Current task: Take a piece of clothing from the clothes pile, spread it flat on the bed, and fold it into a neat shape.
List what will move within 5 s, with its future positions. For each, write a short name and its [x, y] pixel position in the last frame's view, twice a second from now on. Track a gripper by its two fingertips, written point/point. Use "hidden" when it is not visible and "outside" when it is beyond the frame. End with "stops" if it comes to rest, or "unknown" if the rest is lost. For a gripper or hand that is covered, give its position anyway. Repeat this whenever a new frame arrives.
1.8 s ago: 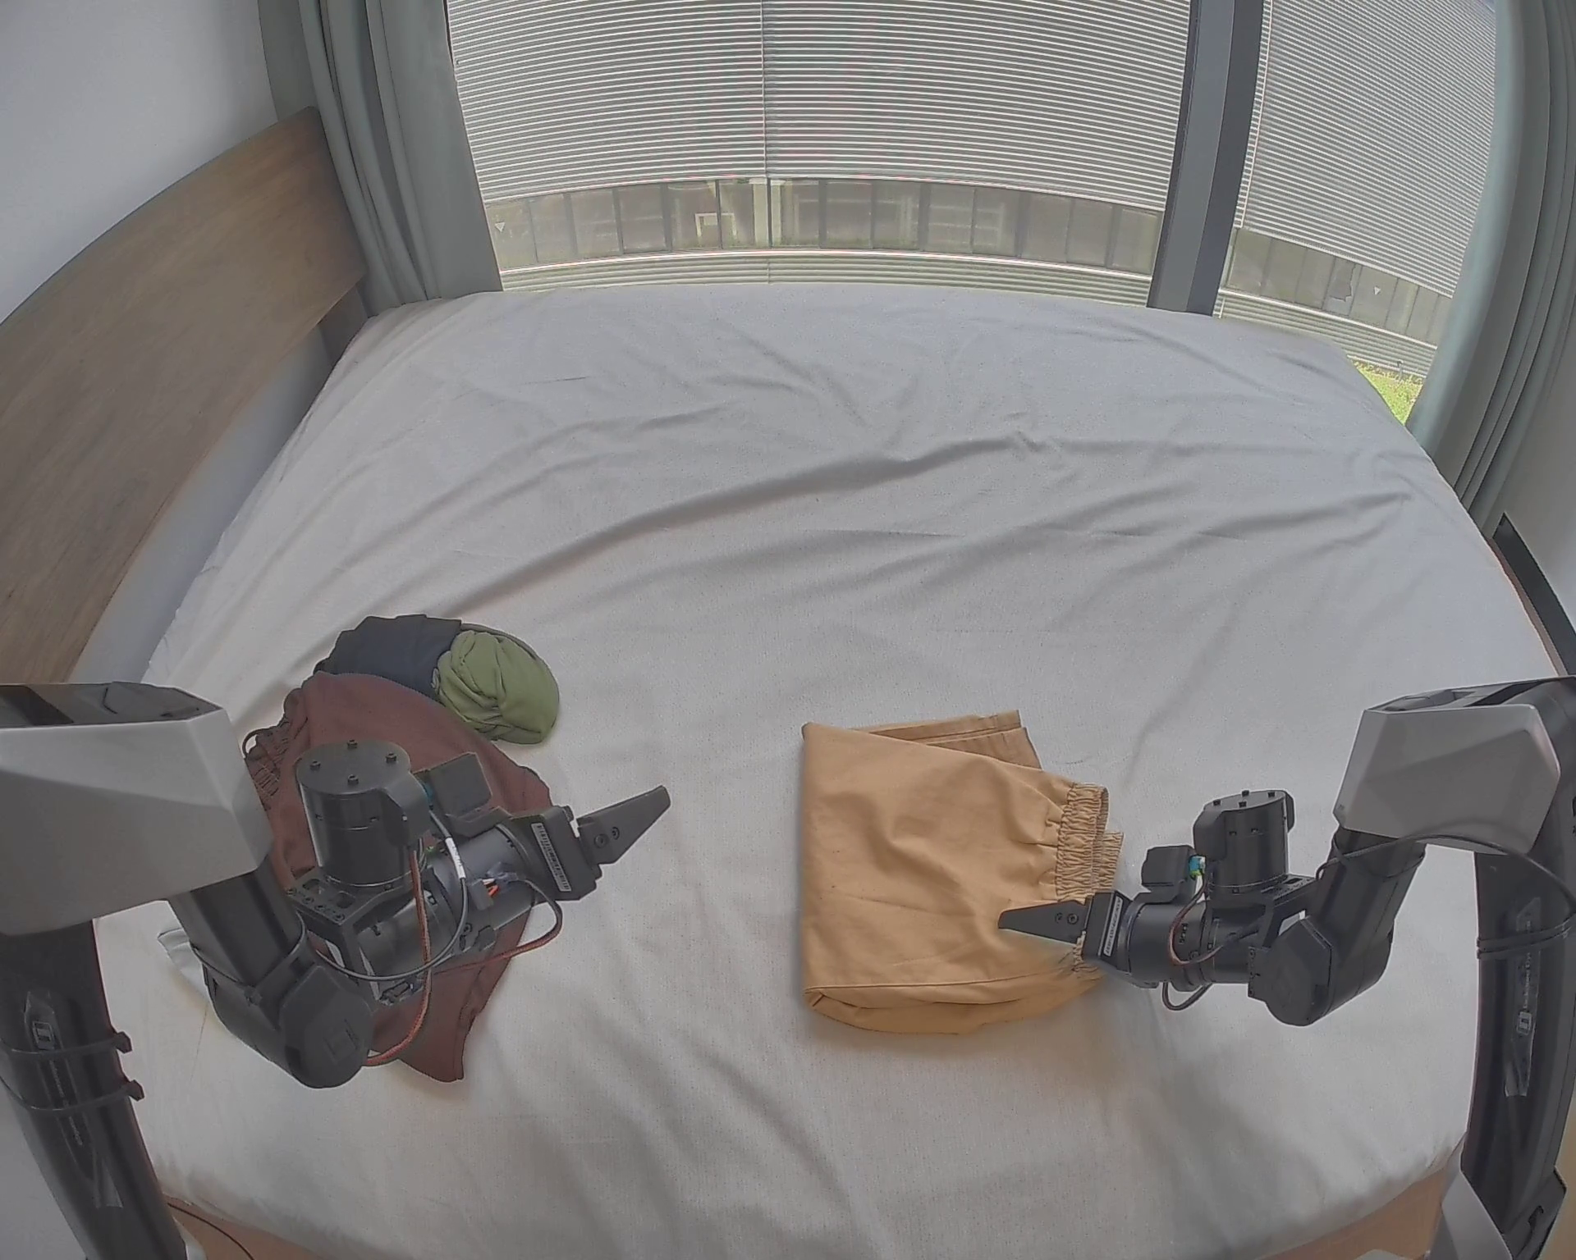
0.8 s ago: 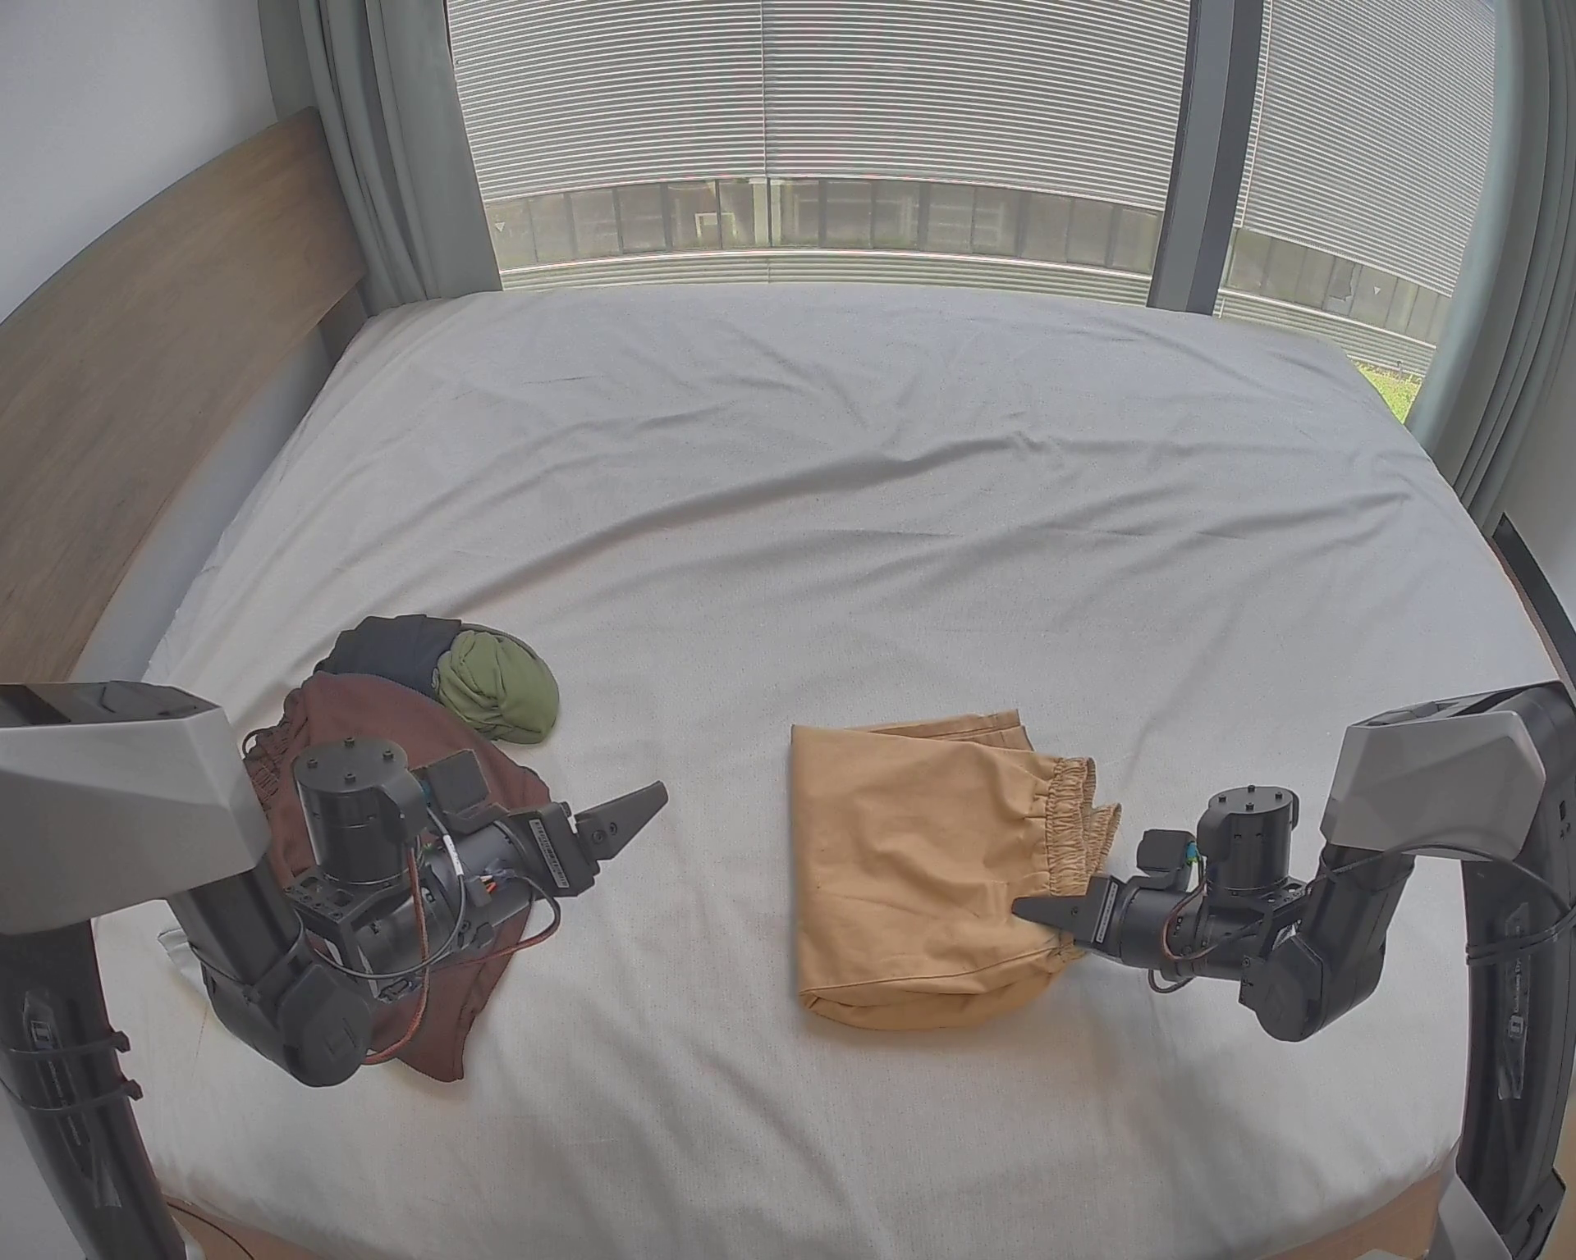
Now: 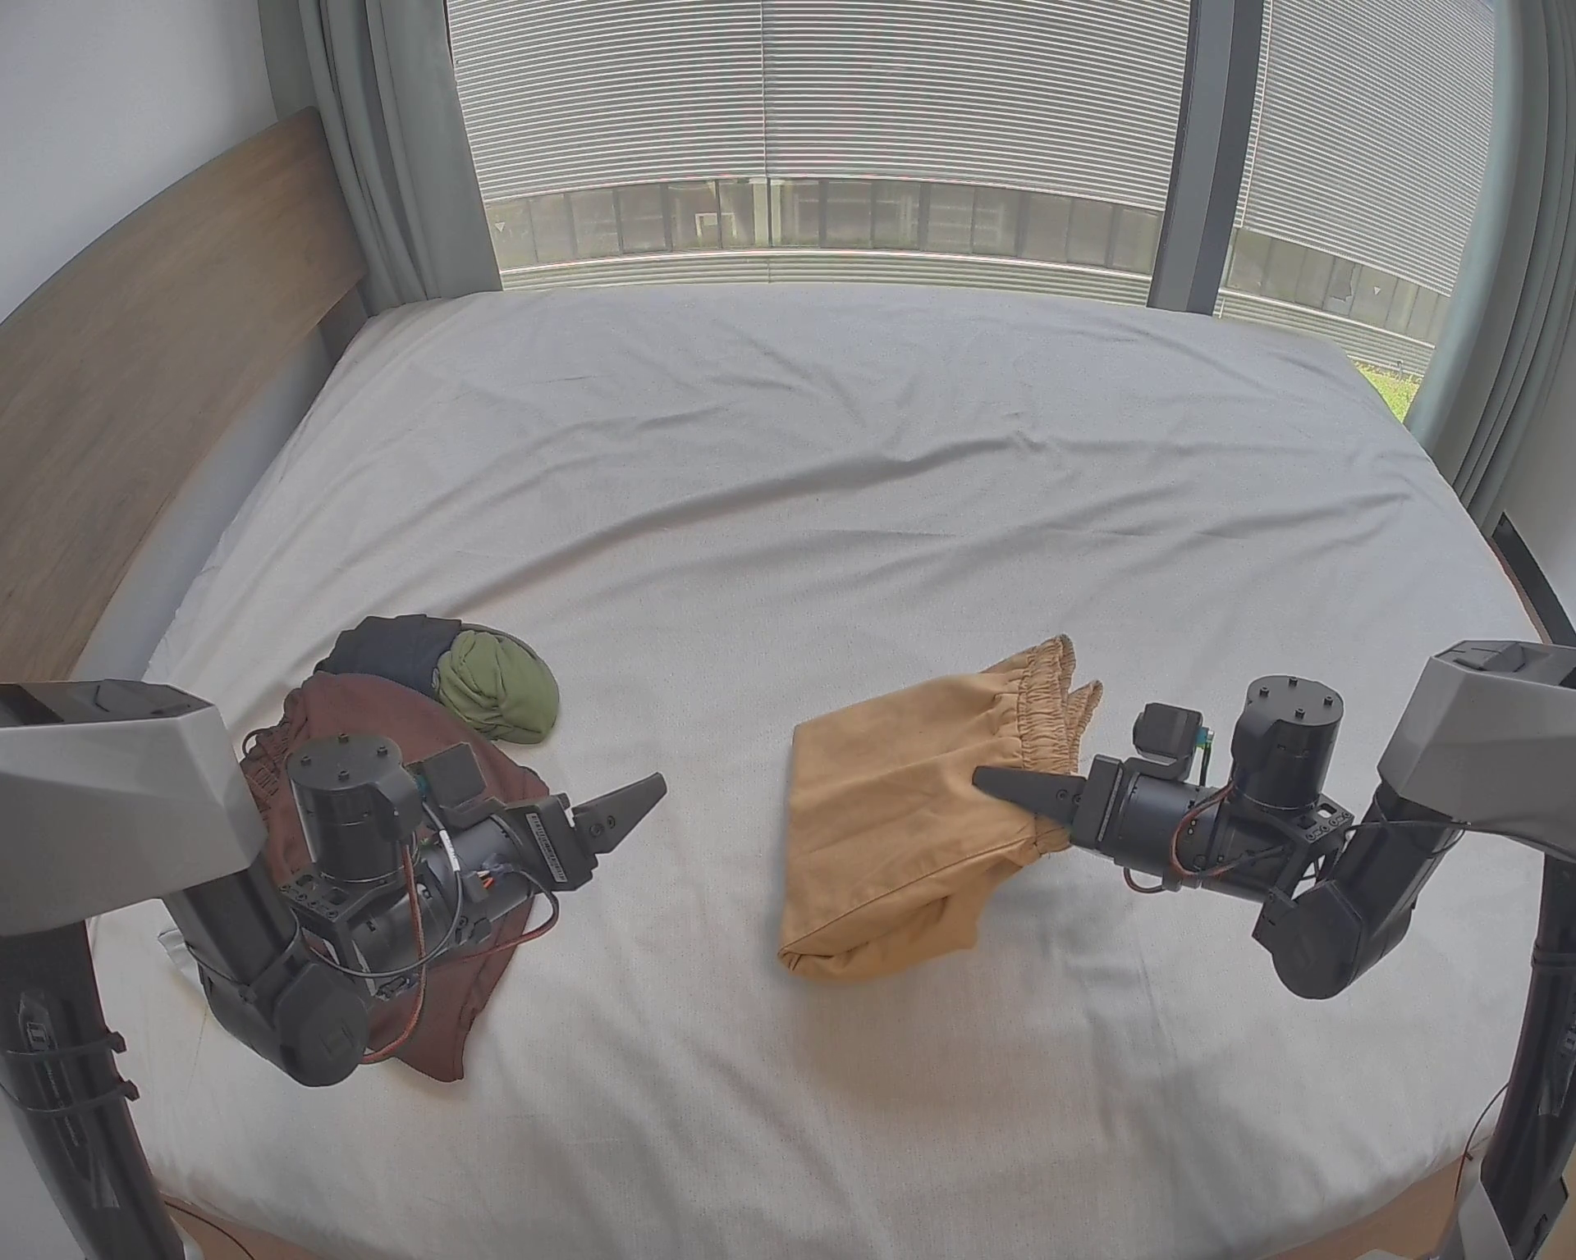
tan shorts: [921, 812] [914, 758] [898, 697] [883, 637] [878, 638] [881, 679] [883, 720] [887, 731] stops
robot's left gripper: [565, 796]/[657, 782] [549, 783]/[645, 784] [511, 783]/[614, 817] [511, 789]/[613, 823] [512, 790]/[613, 823] [515, 795]/[615, 830] [517, 798]/[616, 832] [517, 797]/[617, 830] [516, 795]/[616, 827] stops
robot's right gripper: [980, 771]/[990, 776] [967, 692]/[977, 700] [957, 610]/[967, 621] [932, 544]/[942, 556] [902, 515]/[913, 527] [898, 632]/[910, 641] [945, 722]/[957, 729] [947, 740]/[966, 751] [998, 727]/[1049, 758] [1037, 646]/[1087, 682] [949, 662]/[1005, 692]

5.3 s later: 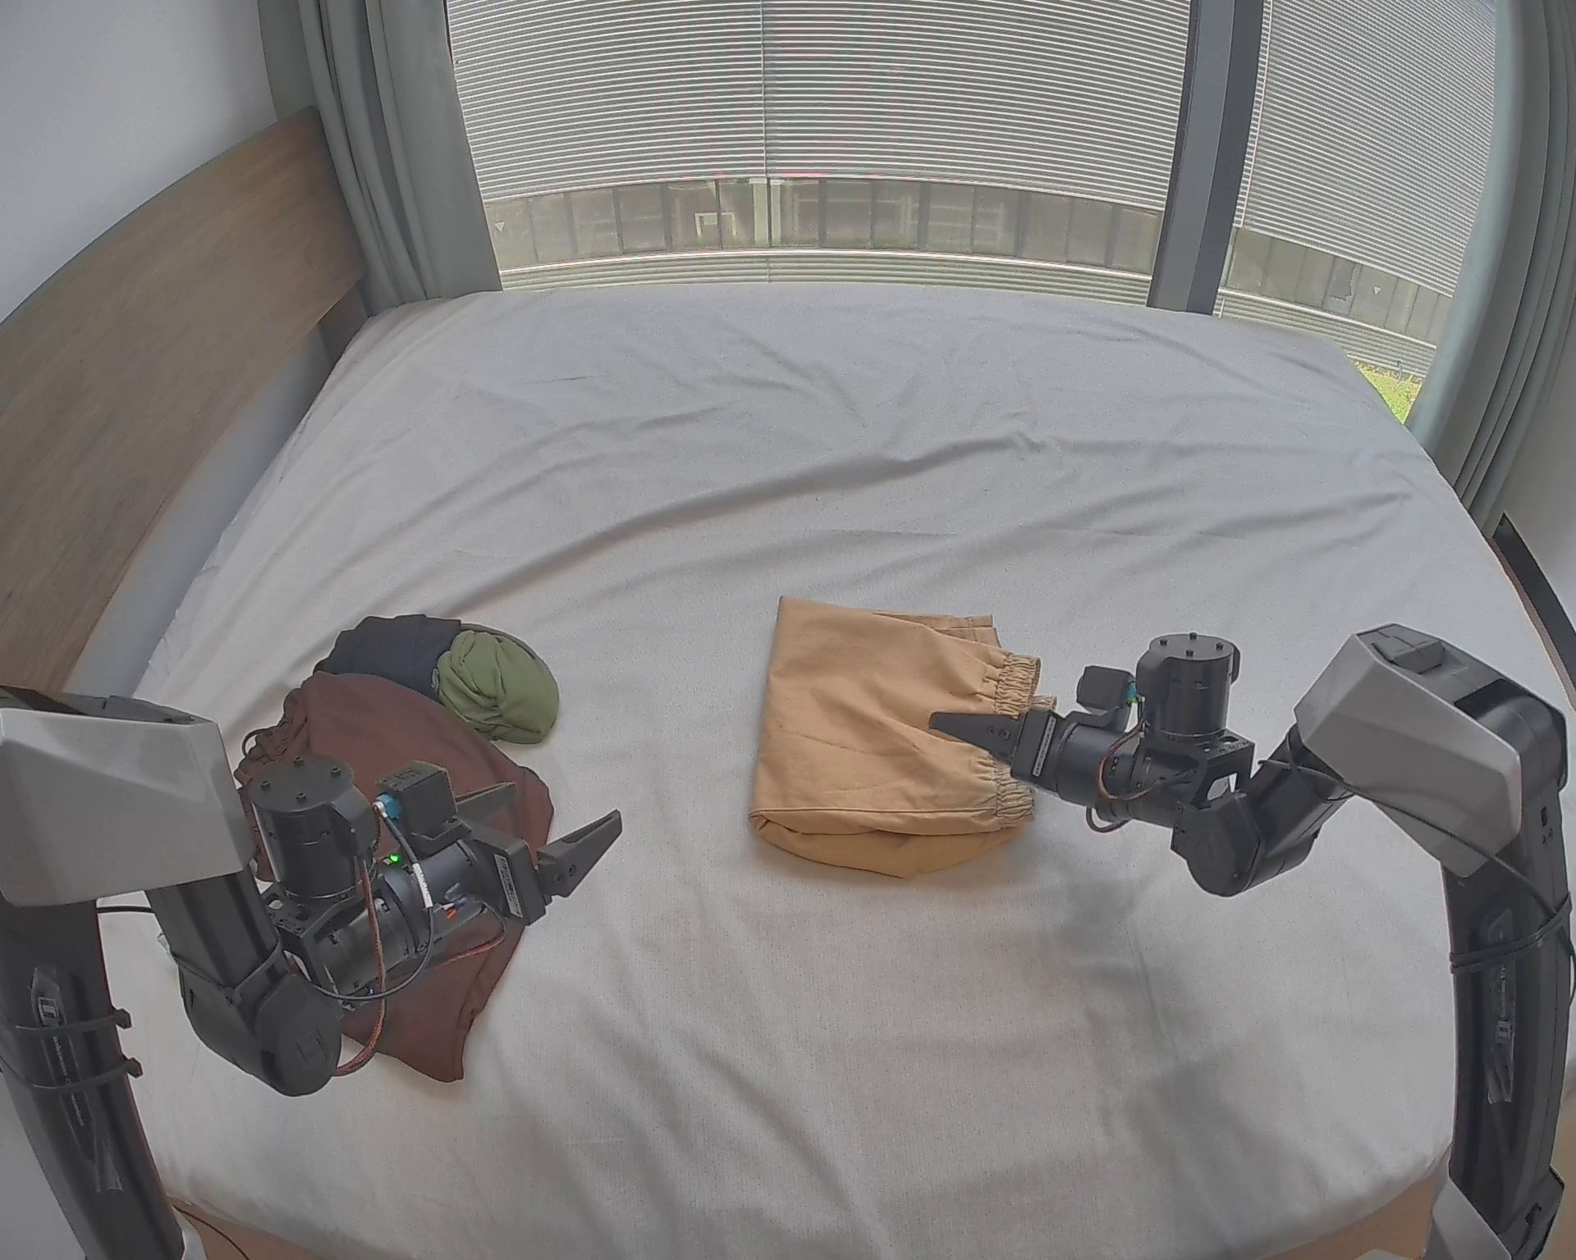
robot's left gripper: [514, 787]/[614, 817] [512, 788]/[611, 817] [493, 737]/[593, 756] [436, 693]/[541, 736] [358, 748]/[453, 839] [279, 867]/[359, 990] [160, 974]/[232, 1110] [102, 1026]/[182, 1163] [90, 1029]/[178, 1151] [73, 1043]/[180, 1121] [67, 1053]/[177, 1114]
robot's right gripper: [934, 715]/[993, 741] [930, 752]/[990, 774] [970, 682]/[1032, 707] [1195, 578]/[1246, 592] [1442, 714]/[1461, 692] [1503, 828]/[1510, 772] [1556, 965]/[1557, 871] [1557, 1066]/[1570, 949] [1532, 1030]/[1573, 950] [1516, 1016]/outside [1509, 1028]/outside

